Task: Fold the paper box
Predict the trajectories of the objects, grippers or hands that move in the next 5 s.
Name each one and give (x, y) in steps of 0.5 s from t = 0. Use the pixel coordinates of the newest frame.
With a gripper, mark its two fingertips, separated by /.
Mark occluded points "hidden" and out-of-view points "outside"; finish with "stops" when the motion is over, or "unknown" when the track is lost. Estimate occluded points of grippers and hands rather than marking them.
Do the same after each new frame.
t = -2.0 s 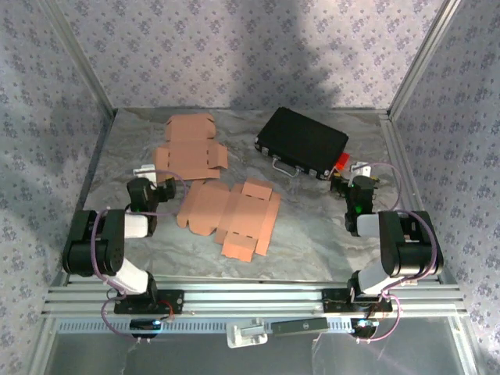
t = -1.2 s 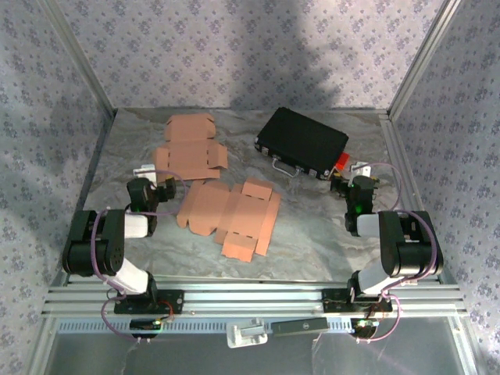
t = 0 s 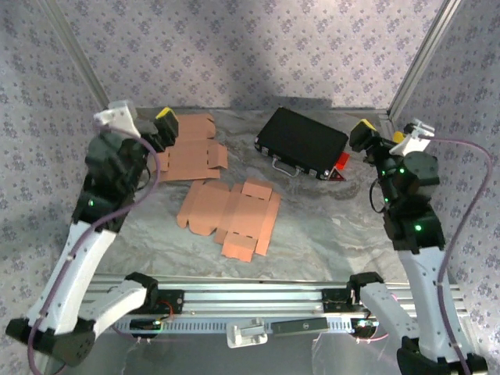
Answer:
brown cardboard box blank: (232, 215) (232, 215) (232, 215) (232, 215) (234, 216) (238, 211) (236, 209) (235, 206) (248, 198) (284, 181) (306, 175)
robot's left gripper: (136, 117)/(169, 112) (211, 223)/(222, 221) (217, 239)/(229, 235) (223, 240)/(234, 236) (230, 239)/(233, 238) (233, 228)/(233, 228) (230, 223)/(230, 223) (229, 221)/(229, 221) (224, 218)/(224, 218) (214, 223)/(226, 212) (213, 219)/(225, 209)
robot's right gripper: (361, 122)/(391, 134) (276, 226)/(299, 226) (267, 226)/(285, 230) (263, 226)/(280, 231) (263, 228)/(280, 233) (269, 224)/(286, 231) (266, 210)/(278, 224) (259, 207)/(266, 220) (262, 200)/(263, 202) (271, 182)/(271, 182) (307, 157)/(307, 158)

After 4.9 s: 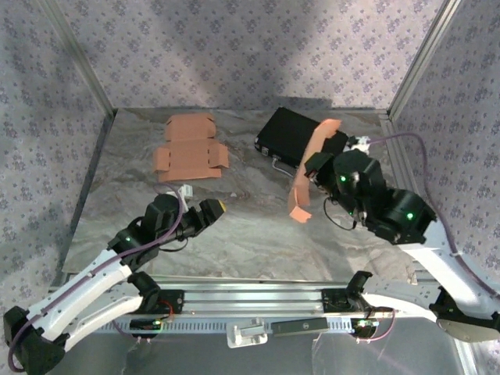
brown cardboard box blank: (311, 168) (285, 203) (274, 217) (274, 218) (277, 221) (260, 230) (258, 230) (258, 227) (258, 212) (250, 208) (248, 206)
robot's left gripper: (212, 218)/(224, 208) (209, 222)/(220, 215) (217, 233)/(242, 236) (223, 216)/(252, 221) (231, 217)/(231, 217) (218, 214)/(218, 214) (215, 216)/(215, 216) (216, 216)/(217, 216) (193, 205)/(213, 209) (207, 199)/(218, 193) (217, 195)/(229, 187)
robot's right gripper: (307, 159)/(307, 160) (264, 181)/(264, 181) (253, 181)/(254, 181) (255, 183)/(255, 184) (257, 186)/(257, 186) (256, 181)/(264, 194) (250, 180)/(254, 189) (250, 185)/(253, 192) (251, 182)/(251, 182) (240, 179)/(240, 179) (241, 178)/(241, 178)

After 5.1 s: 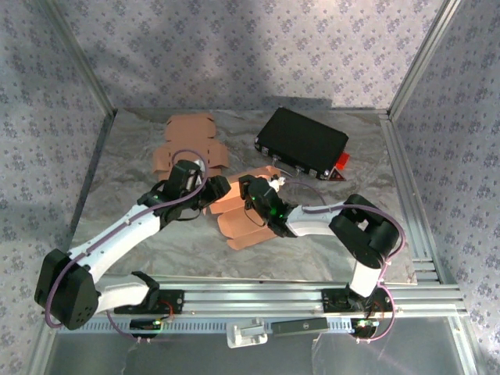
robot's left gripper: (216, 194)/(228, 186) (213, 192)/(227, 183) (210, 185)/(224, 177) (193, 208)/(200, 205) (205, 202)/(211, 201) (215, 203)/(221, 203) (205, 203)/(213, 203) (204, 207)/(211, 207) (210, 209)/(217, 210) (215, 207)/(222, 209) (204, 202)/(211, 203)

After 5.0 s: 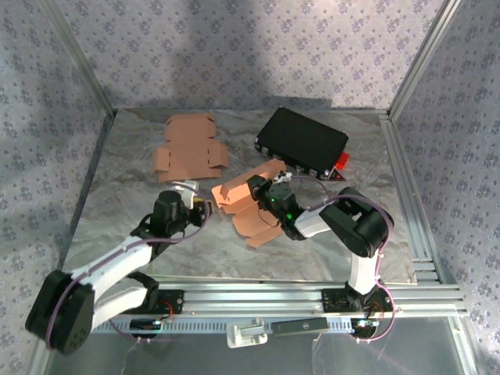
robot's left gripper: (205, 202)/(211, 203) (209, 206)/(218, 208) (226, 201)/(233, 205) (233, 202)/(240, 206) (232, 201)/(239, 204) (229, 200)/(237, 202) (230, 195)/(234, 196) (232, 192)/(233, 192) (233, 191)/(234, 191) (232, 190)/(232, 190) (219, 180)/(220, 180)
robot's right gripper: (248, 178)/(248, 178) (254, 174)/(254, 174) (255, 176)/(255, 176) (253, 176)/(253, 176) (252, 179)/(252, 179) (251, 185)/(251, 185) (252, 186)/(252, 186) (252, 186)/(252, 186) (253, 186)/(253, 186) (252, 184)/(253, 193) (281, 146)/(290, 161)

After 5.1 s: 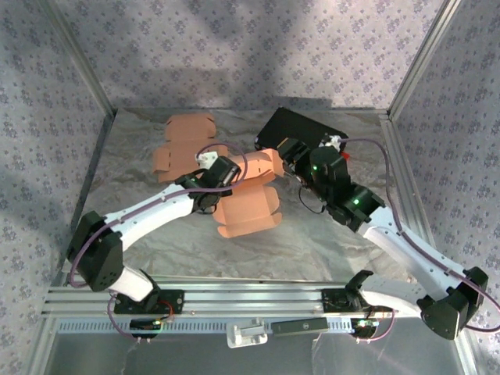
brown cardboard box blank: (248, 193) (247, 205) (245, 203) (246, 203) (246, 202) (246, 201) (247, 198) (244, 190) (242, 185) (241, 180) (240, 176)
robot's left gripper: (215, 182)/(216, 182) (213, 193)/(213, 193) (212, 192)/(212, 192) (213, 191)/(214, 190) (214, 189)/(215, 189) (216, 189)/(216, 188) (214, 185)/(215, 185) (212, 178)/(213, 178) (213, 178)/(213, 177) (210, 166)/(211, 166) (216, 159)/(217, 159)
robot's right gripper: (283, 145)/(295, 159) (267, 162)/(283, 174) (266, 186)/(277, 193) (266, 181)/(277, 189) (263, 179)/(271, 184) (253, 180)/(260, 183) (257, 181)/(266, 183) (272, 200)/(278, 201) (275, 197)/(281, 199) (295, 172)/(302, 174) (288, 150)/(293, 153)

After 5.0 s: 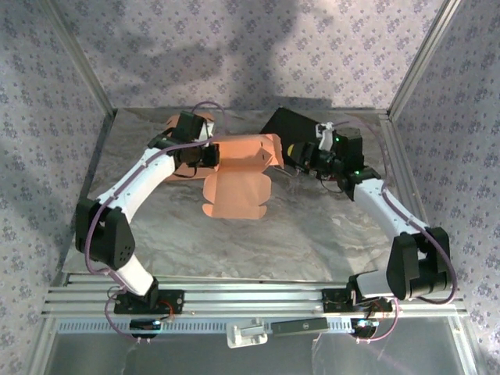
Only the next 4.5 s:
brown cardboard box blank: (240, 176) (240, 178) (239, 179) (237, 181) (236, 182) (237, 182) (238, 182) (241, 183) (245, 184) (247, 184)
robot's right gripper: (289, 150)/(294, 153) (281, 154)/(285, 155) (277, 155)/(281, 155) (271, 160)/(276, 159) (266, 164)/(271, 162) (262, 164)/(268, 160) (260, 164)/(268, 160) (261, 165)/(270, 161) (268, 161)/(269, 160) (269, 162)/(273, 162)

